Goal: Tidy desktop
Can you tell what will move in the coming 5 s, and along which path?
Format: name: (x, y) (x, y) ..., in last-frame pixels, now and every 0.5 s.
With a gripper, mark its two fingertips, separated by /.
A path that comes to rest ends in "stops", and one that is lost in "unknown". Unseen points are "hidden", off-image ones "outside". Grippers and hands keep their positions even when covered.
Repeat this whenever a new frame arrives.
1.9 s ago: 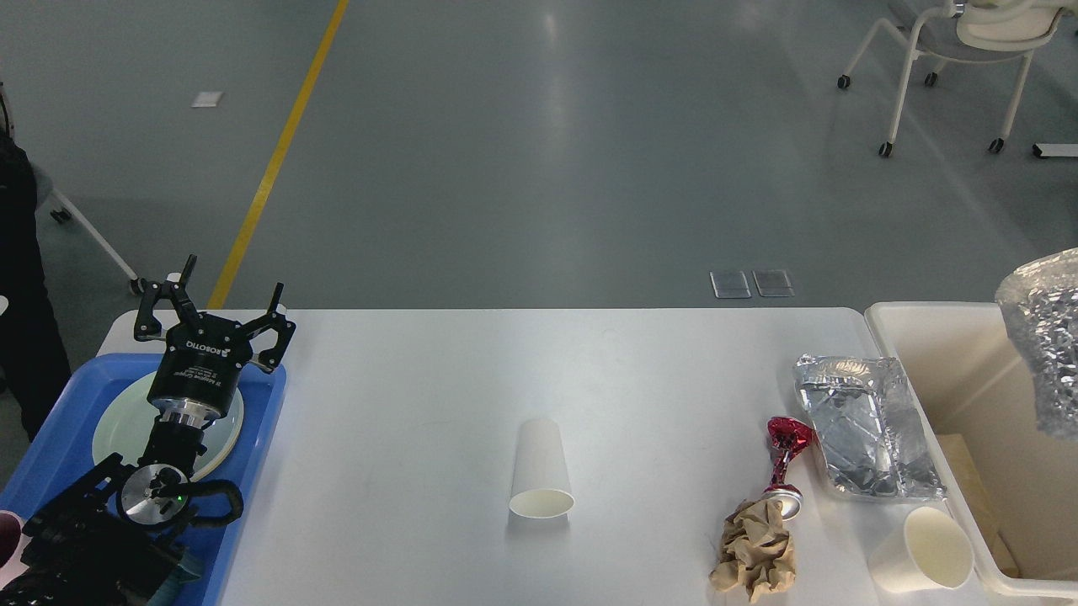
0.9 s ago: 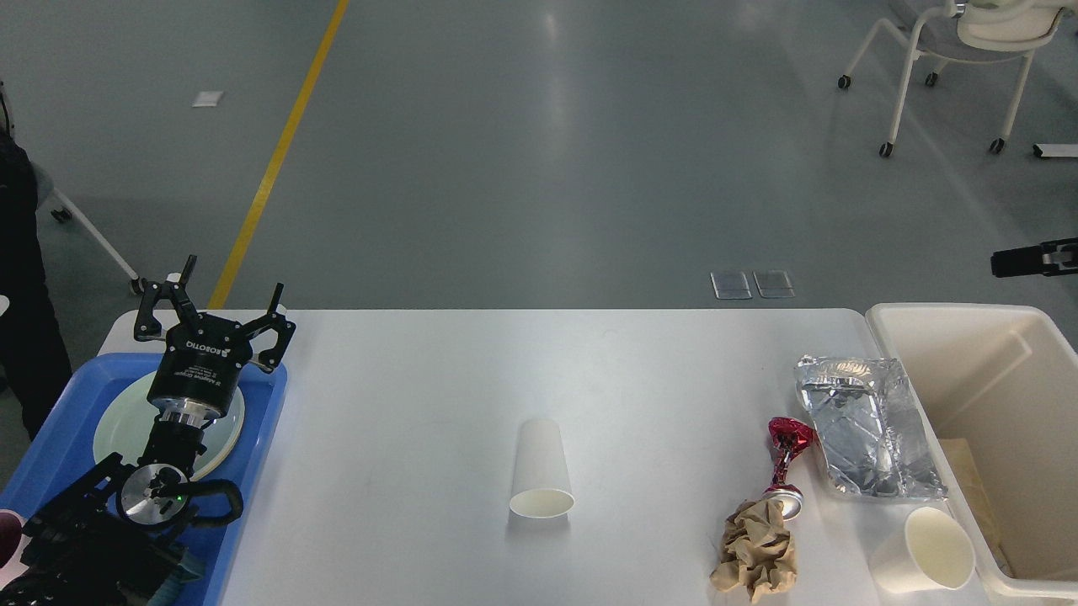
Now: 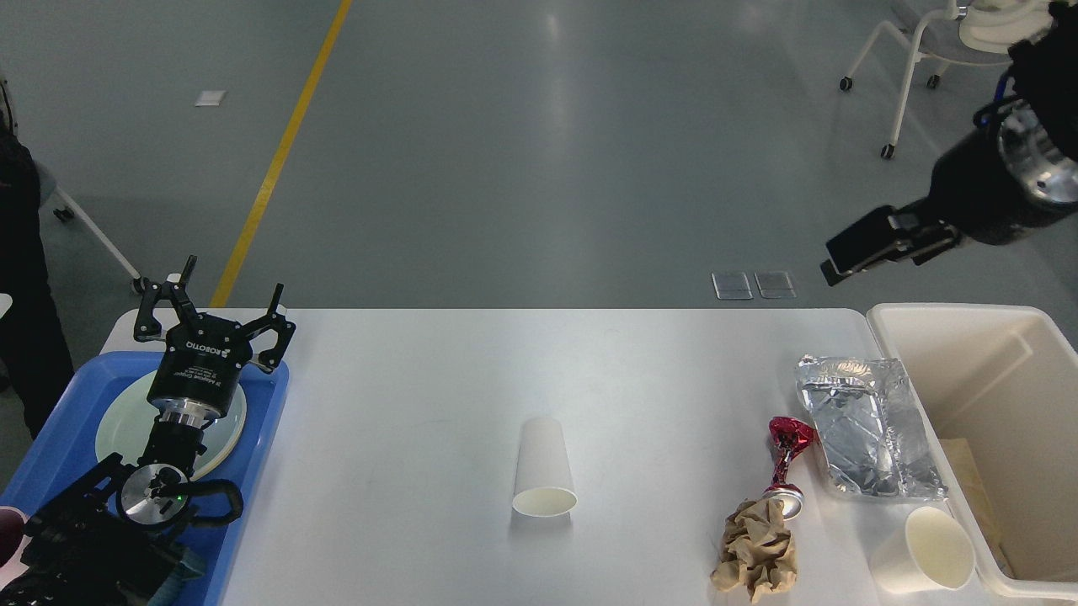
aluminium foil tray: (866, 426) (866, 426) (866, 426) (866, 426) (864, 369) (877, 213) (948, 149) (1006, 279) (1002, 420) (961, 477) (958, 480)
crushed red can: (785, 465) (785, 465) (785, 465) (785, 465) (769, 461) (758, 458) stops
robot's right gripper: (805, 276)/(886, 260) (867, 377)/(936, 367) (909, 415)/(978, 411) (904, 441)/(921, 440) (899, 452)/(899, 452) (933, 238)/(933, 238) (976, 156)/(976, 156) outside outside (1002, 291)/outside (737, 293)/(822, 295)

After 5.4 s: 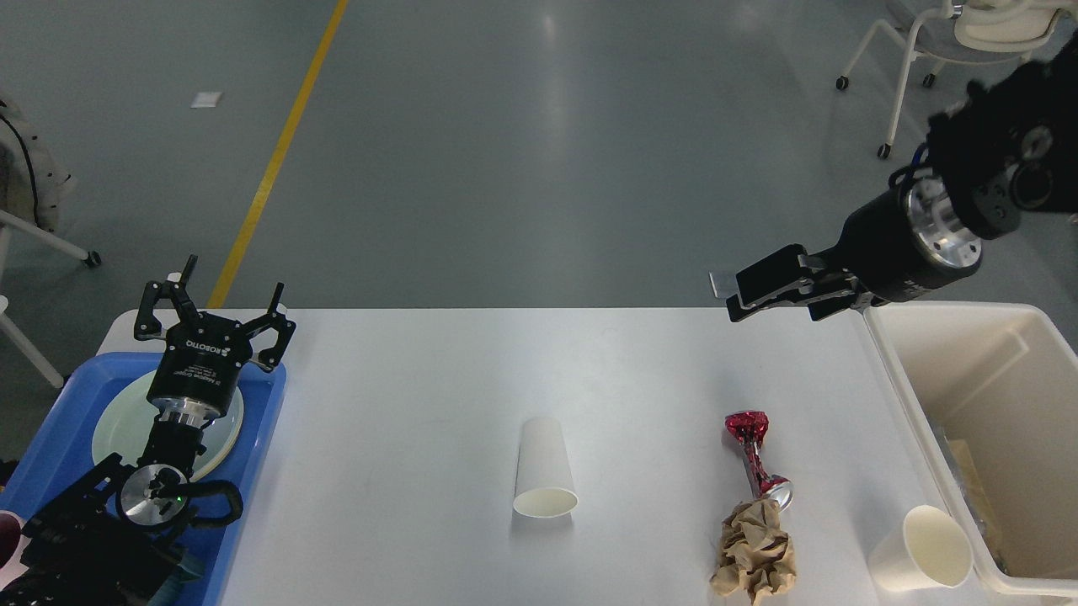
crushed red can: (758, 458) (758, 458) (758, 458) (755, 452) (754, 428) (852, 250) hidden (1053, 409) hidden hidden hidden
robot's right gripper: (736, 314)/(811, 313) (719, 443)/(780, 437) (729, 456)/(788, 449) (734, 456)/(752, 453) (749, 437)/(749, 437) (841, 251)/(841, 251) (1031, 183)/(1031, 183) outside (1010, 404)/outside (882, 290)/(961, 298) (851, 331)/(936, 329)

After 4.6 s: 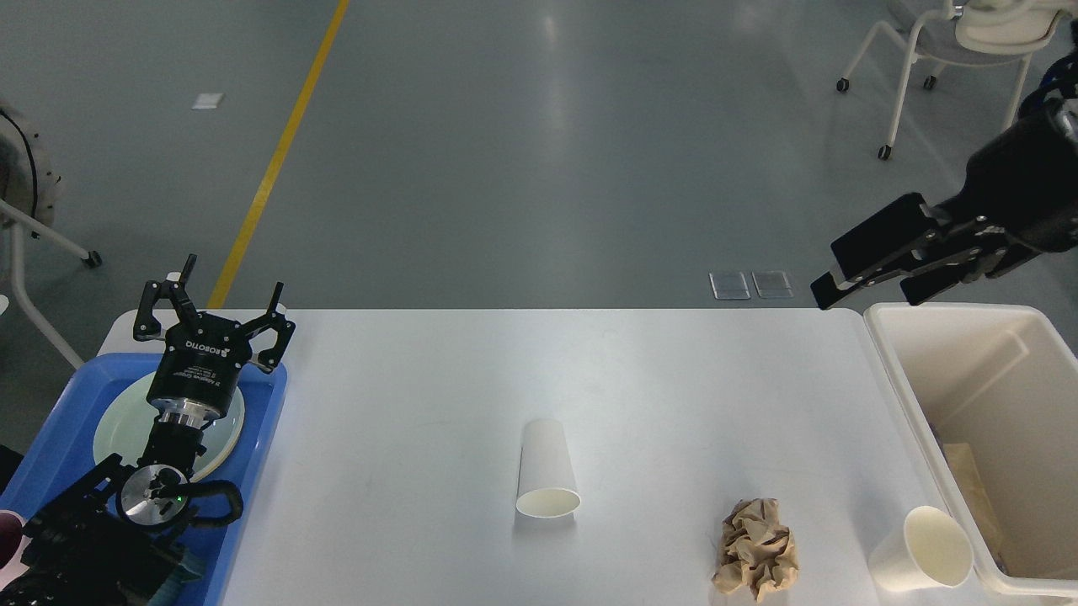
white paper cup: (921, 550) (921, 550) (921, 550) (925, 544) (933, 530) (940, 515) (962, 278) (1005, 184) (1049, 290) (999, 435) hidden
robot's right gripper: (842, 300)/(925, 300) (906, 372)/(992, 370) (1011, 538)/outside (947, 540)/(1021, 541) (964, 544)/(964, 544) (956, 534)/(956, 534) (989, 276)/(989, 276) (1008, 169)/(1008, 169) outside (1013, 431)/outside (989, 333)/(1072, 339)

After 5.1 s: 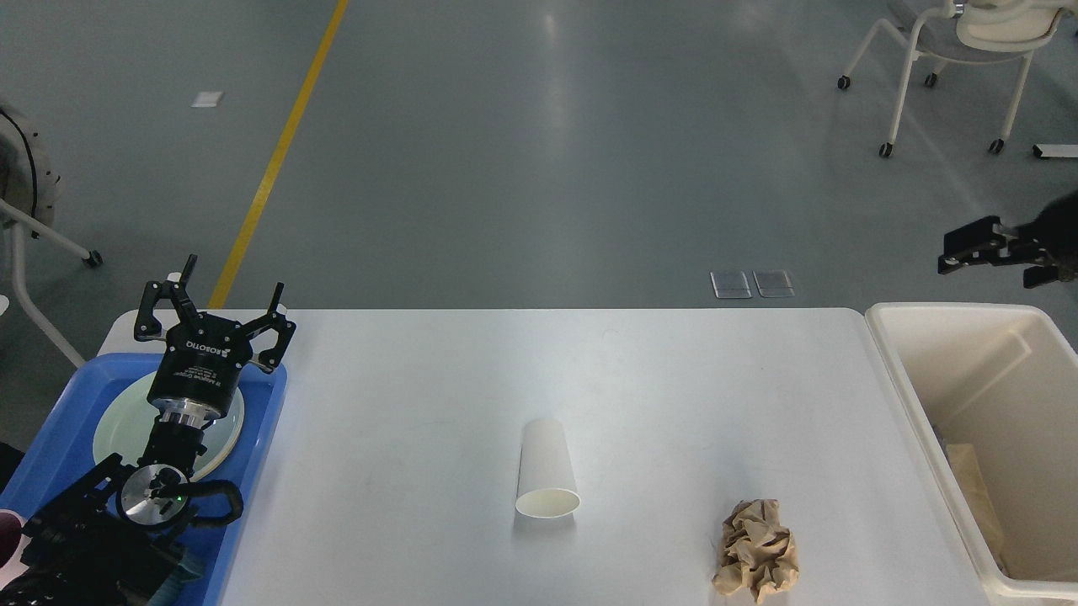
crumpled brown paper: (755, 549) (755, 549) (755, 549) (755, 549) (755, 549) (759, 547) (781, 432) (857, 175) (1027, 215) (1070, 368) (1039, 417)
robot's right gripper: (945, 274)/(1026, 287) (774, 133)/(870, 128) (732, 391)/(802, 386) (726, 522)/(794, 519) (743, 538)/(811, 538) (747, 556)/(790, 557) (791, 477)/(791, 477) (872, 172)/(872, 172) (1049, 215)/(1049, 215) outside (1029, 406)/outside

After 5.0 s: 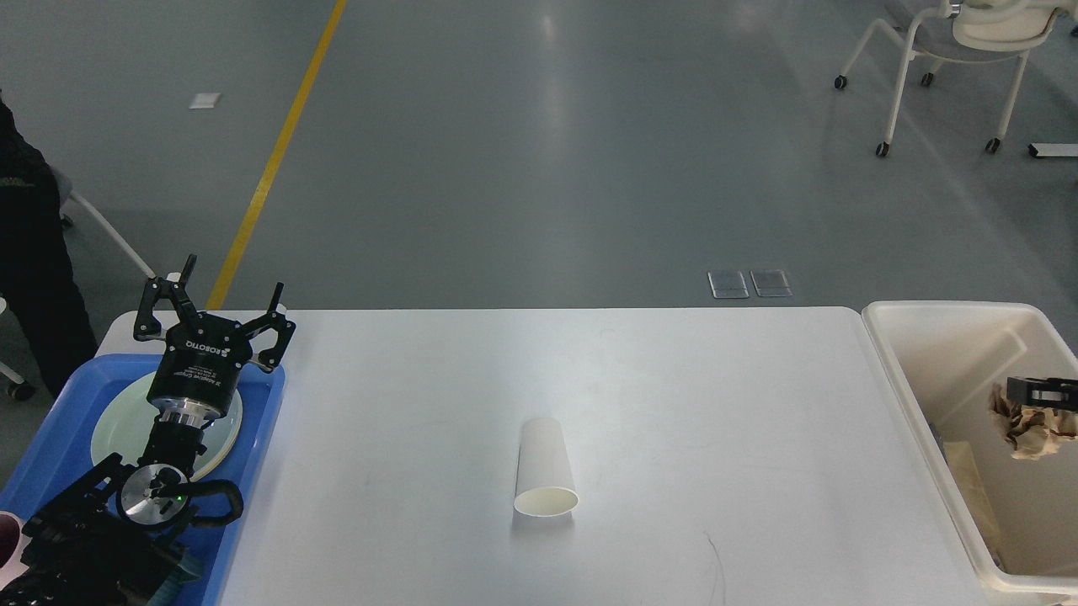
white paper cup: (546, 470) (546, 470) (546, 470) (546, 470) (546, 470) (546, 470) (544, 470) (545, 449) (668, 251) (894, 182) (1076, 286)
robot's right gripper: (1026, 402)/outside (948, 269)/(1030, 274) (725, 245)/(804, 227) (563, 352)/(630, 343) (519, 430)/(584, 431) (516, 453)/(579, 457) (529, 471)/(563, 474) (540, 472)/(540, 472) (654, 296)/(654, 296) (844, 135)/(844, 135) outside

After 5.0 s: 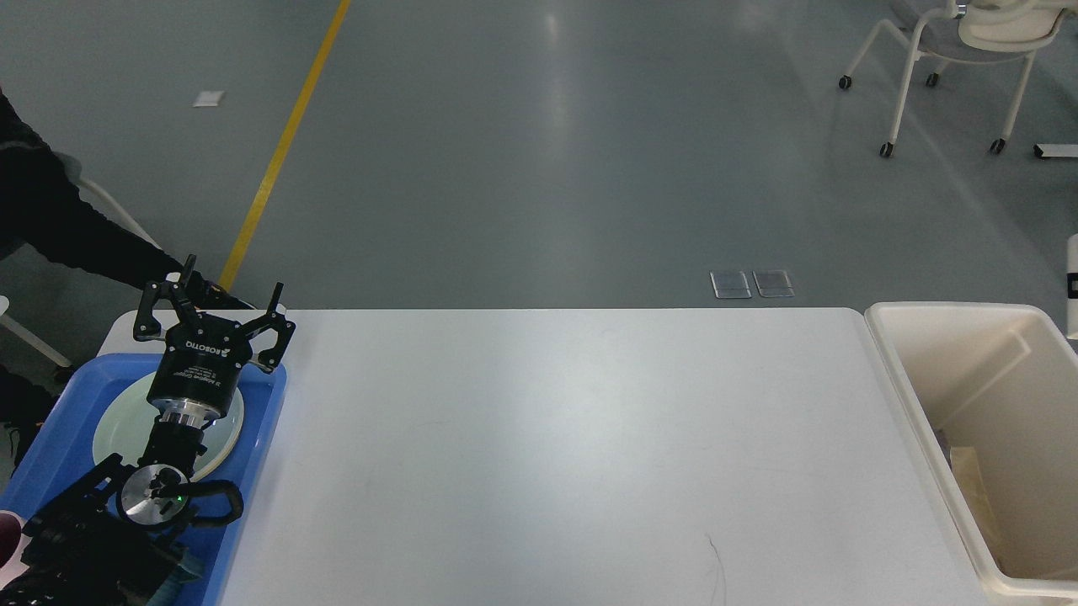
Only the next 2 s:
white paper cup: (1076, 288) (1001, 411) hidden hidden hidden
robot's right gripper: outside (1001, 406)/outside (966, 322)/(1039, 344) outside/(752, 70) (824, 164)/(754, 195)

